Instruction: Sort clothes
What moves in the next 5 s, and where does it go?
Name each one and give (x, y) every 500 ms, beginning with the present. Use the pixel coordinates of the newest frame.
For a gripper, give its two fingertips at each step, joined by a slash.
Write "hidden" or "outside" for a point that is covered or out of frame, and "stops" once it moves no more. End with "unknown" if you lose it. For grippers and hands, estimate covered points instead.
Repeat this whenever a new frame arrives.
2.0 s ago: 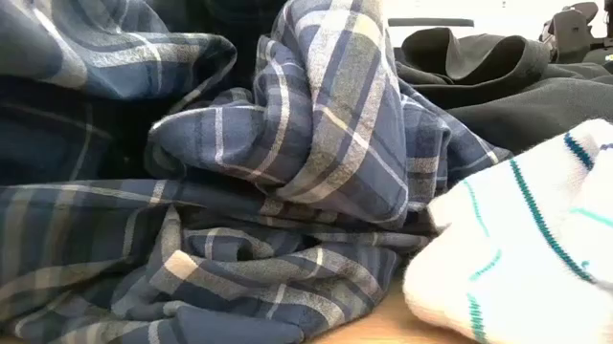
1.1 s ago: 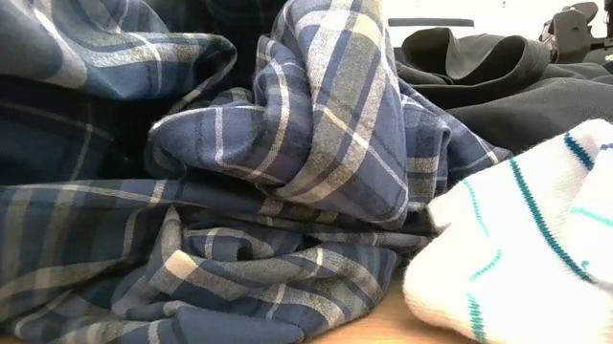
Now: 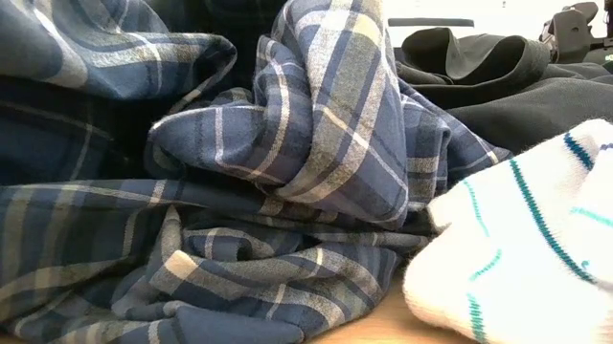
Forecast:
robot's right gripper: (474, 83)/(473, 92) (474, 83)/(473, 92) (474, 83)/(473, 92) (474, 83)/(473, 92) (474, 82)/(473, 91) (474, 82)/(473, 91) (487, 60)/(487, 70) (508, 68)/(509, 76) (539, 63)/(539, 73) (566, 81)/(564, 93) (510, 128)/(499, 141)

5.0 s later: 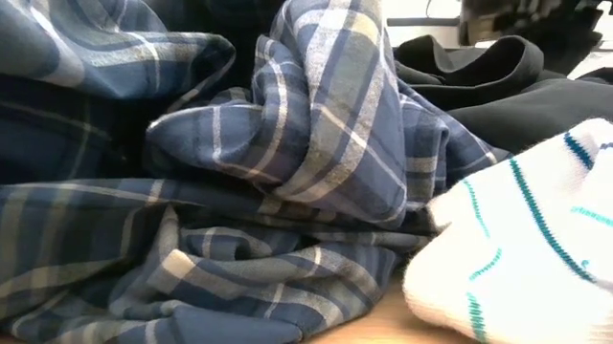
dark grey garment: (504, 99) (491, 93) (477, 60) (438, 31) (384, 19) (363, 10) hidden hidden hidden hidden hidden
blue plaid shirt: (214, 172) (199, 170) stops
robot's right gripper: (510, 128)/(499, 141) (488, 109)/(487, 110) outside outside outside outside outside (320, 18)/(321, 19) (327, 40)/(331, 45) (320, 40)/(328, 50) (327, 24)/(334, 35)

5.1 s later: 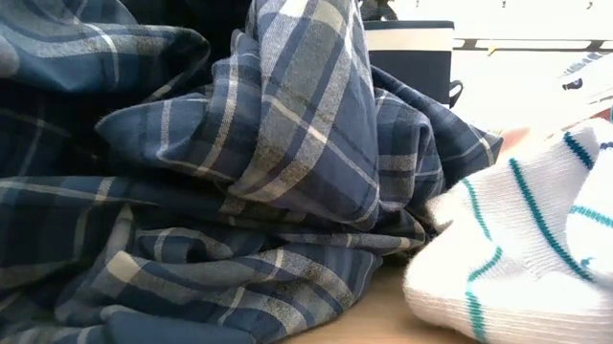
robot's left gripper: (175, 102)/(175, 97) (175, 103)/(175, 97) (175, 103)/(175, 97) (175, 98)/(175, 91) (174, 86)/(171, 77) (159, 80)/(153, 72) (120, 115)/(113, 108) (98, 147)/(91, 142) (84, 199)/(80, 198) (91, 113)/(91, 113) outside
robot's right gripper: (333, 13)/(340, 24) outside outside (524, 8)/(523, 24) (541, 58)/(540, 69) (541, 54)/(540, 69) (568, 65)/(564, 82) (572, 60)/(566, 79) (558, 52)/(552, 69) stops

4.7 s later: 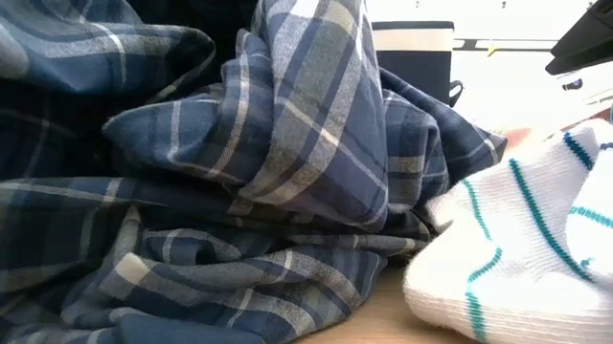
robot's left gripper: (104, 48)/(103, 47) outside outside outside outside outside outside (321, 72)/(321, 72) (334, 146)/(334, 146) (339, 150)/(343, 148) (334, 116)/(337, 113)
robot's right gripper: (559, 54)/(552, 70) (556, 53)/(549, 69) (545, 57)/(540, 72) (534, 92)/(532, 103) stops

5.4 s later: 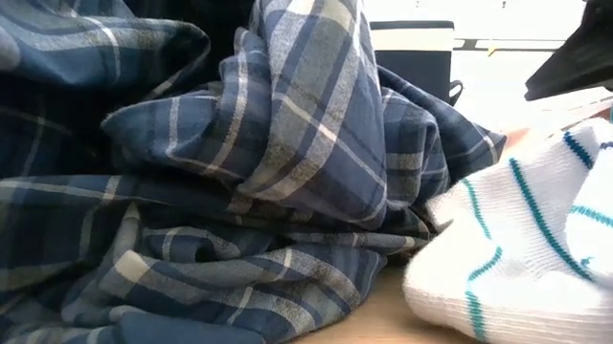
pink garment: (544, 132) (544, 132) (544, 132) (544, 132) (544, 132) (545, 133) (546, 135) (546, 135) (546, 134) (546, 128) (546, 118)
navy and cream fabric bin: (374, 78) (372, 84) (370, 90) stops
robot's left gripper: (321, 60)/(323, 55) outside outside (175, 44)/(169, 29) (157, 107)/(150, 98) (160, 110)/(155, 101) (161, 110)/(157, 101) (162, 109)/(154, 105) (162, 109)/(154, 105) (162, 109)/(154, 105) (161, 121)/(153, 118)
robot's right gripper: (521, 84)/(521, 95) (439, 89)/(442, 95) (411, 115)/(416, 115) (404, 121)/(409, 122) (465, 71)/(465, 82) (568, 77)/(563, 86) (575, 138)/(571, 140) (541, 84)/(541, 84) (531, 99)/(528, 104) (542, 147)/(531, 152) (518, 134)/(518, 134)

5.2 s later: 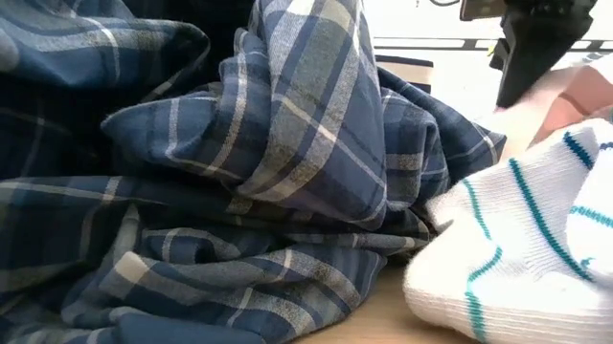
pink garment: (546, 115) (541, 127) (541, 130) (540, 131) (512, 114) (443, 71) (389, 43) (359, 29) hidden hidden hidden
robot's right gripper: (501, 105)/(501, 106) (501, 110)/(498, 115) (486, 116)/(486, 116) (474, 114)/(472, 123) (477, 144)/(476, 145) (393, 16)/(393, 17) outside outside outside (321, 31)/(326, 35) (359, 50)/(365, 56)

